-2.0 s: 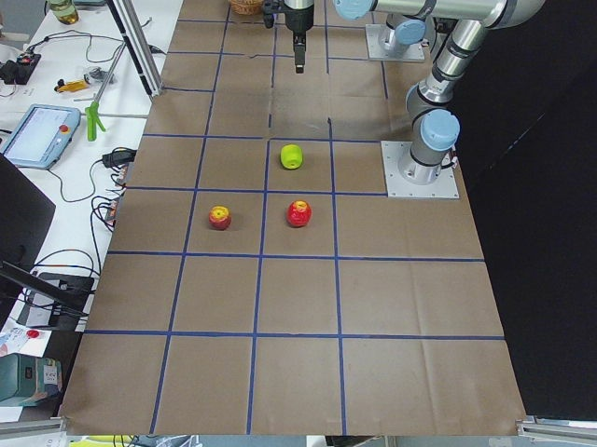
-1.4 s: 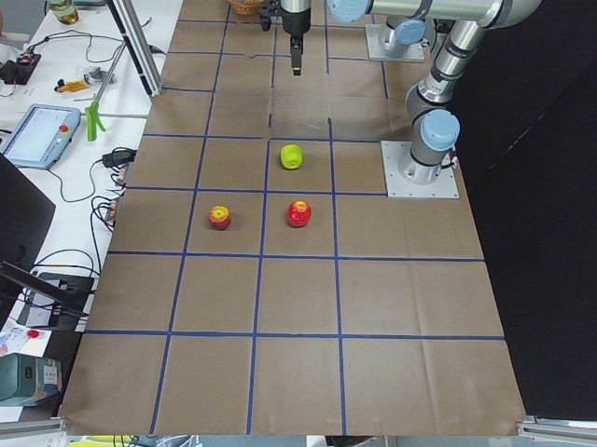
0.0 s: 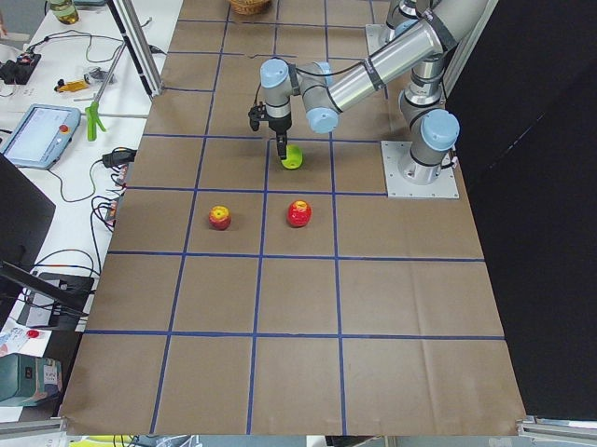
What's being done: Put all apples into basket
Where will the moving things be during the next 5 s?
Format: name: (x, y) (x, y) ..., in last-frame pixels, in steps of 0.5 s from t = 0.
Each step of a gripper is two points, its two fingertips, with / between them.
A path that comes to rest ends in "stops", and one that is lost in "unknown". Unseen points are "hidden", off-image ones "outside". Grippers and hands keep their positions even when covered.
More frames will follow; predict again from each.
green apple: (291, 156) (291, 156) (291, 156) (289, 151) (278, 118) (266, 86) (264, 84) (263, 86) hidden hidden hidden
robot's left gripper: (284, 158)/(283, 140) (288, 166)/(287, 149) (292, 167)/(291, 149) (294, 166)/(293, 150) (282, 151)/(282, 137) (265, 94)/(269, 81) (261, 89)/(266, 78) (261, 94)/(267, 84) (253, 80)/(260, 65) (241, 103)/(244, 84) (263, 172)/(266, 149)
robot's right gripper: outside outside outside outside outside outside outside outside outside (271, 13)/(277, 0) (252, 59)/(261, 46)

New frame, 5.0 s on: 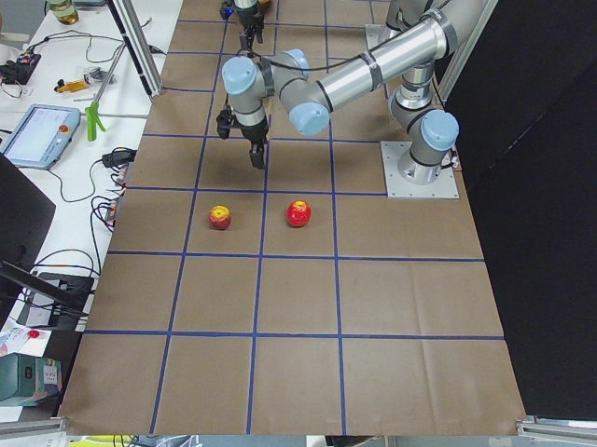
green apple: hidden (262, 87) (258, 73) (254, 58) (249, 43) hidden hidden hidden hidden hidden hidden
red apple: (298, 213) (298, 213) (298, 212) (297, 211) (296, 210) (293, 166) (289, 109) (281, 100) (274, 92) (268, 85) hidden
robot's left gripper: (262, 167)/(264, 144) (287, 214)/(290, 189) (298, 220)/(300, 197) (298, 222)/(300, 200) (297, 220)/(297, 202) (286, 169)/(287, 153) (288, 112)/(290, 98) (272, 92)/(276, 79) (265, 88)/(270, 76) (262, 83)/(268, 68) (241, 109)/(248, 91)
robot's right gripper: (252, 57)/(261, 44) (253, 83)/(262, 70) (257, 91)/(266, 77) (258, 91)/(264, 80) (248, 57)/(252, 48) (248, 7)/outside outside outside outside outside outside

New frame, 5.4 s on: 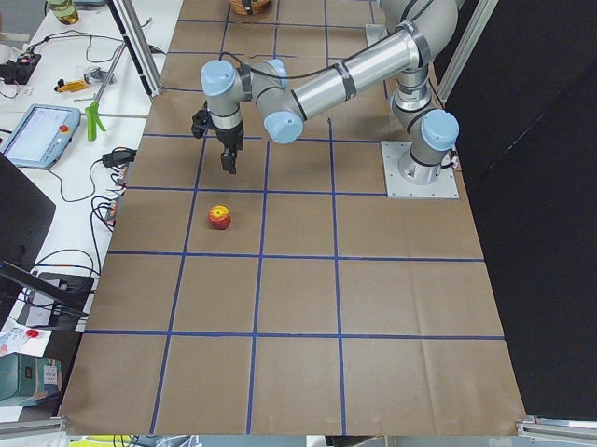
red apple: hidden hidden hidden (268, 85) (258, 60) (247, 15) hidden hidden hidden hidden hidden
red and yellow apple: (219, 218) (219, 218) (219, 218) (219, 218) (219, 216) (220, 176) (241, 97) (249, 94) (257, 92) (263, 90) (263, 90)
robot's left gripper: (233, 173)/(239, 151) (214, 212)/(222, 189) (207, 221)/(216, 198) (215, 233)/(223, 210) (216, 229)/(222, 210) (218, 186)/(221, 172) (239, 104)/(243, 92) (264, 88)/(268, 76) (262, 94)/(266, 83) (260, 93)/(264, 82) (251, 76)/(257, 59)
robot's right gripper: (251, 15)/(256, 3) (256, 58)/(259, 46) (268, 80)/(268, 71) (271, 88)/(271, 80) (261, 70)/(262, 64) (248, 20)/(251, 11) outside outside outside outside (256, 10)/outside

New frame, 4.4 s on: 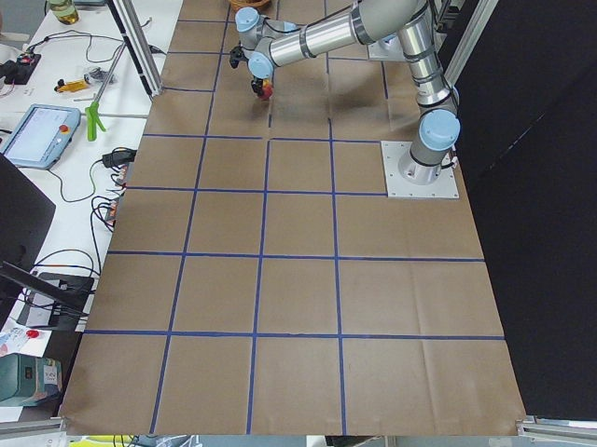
robot's left gripper: (262, 95)/(265, 84) (253, 79)/(258, 62) (254, 73)/(256, 53) (281, 68)/(280, 49) (292, 65)/(291, 47) stops
robot's right gripper: outside (255, 4)/outside (254, 37)/(261, 26) (253, 72)/(262, 59) (255, 87)/(265, 74) (257, 94)/(265, 80) (258, 88)/(262, 79) (246, 37)/(250, 29) outside outside outside

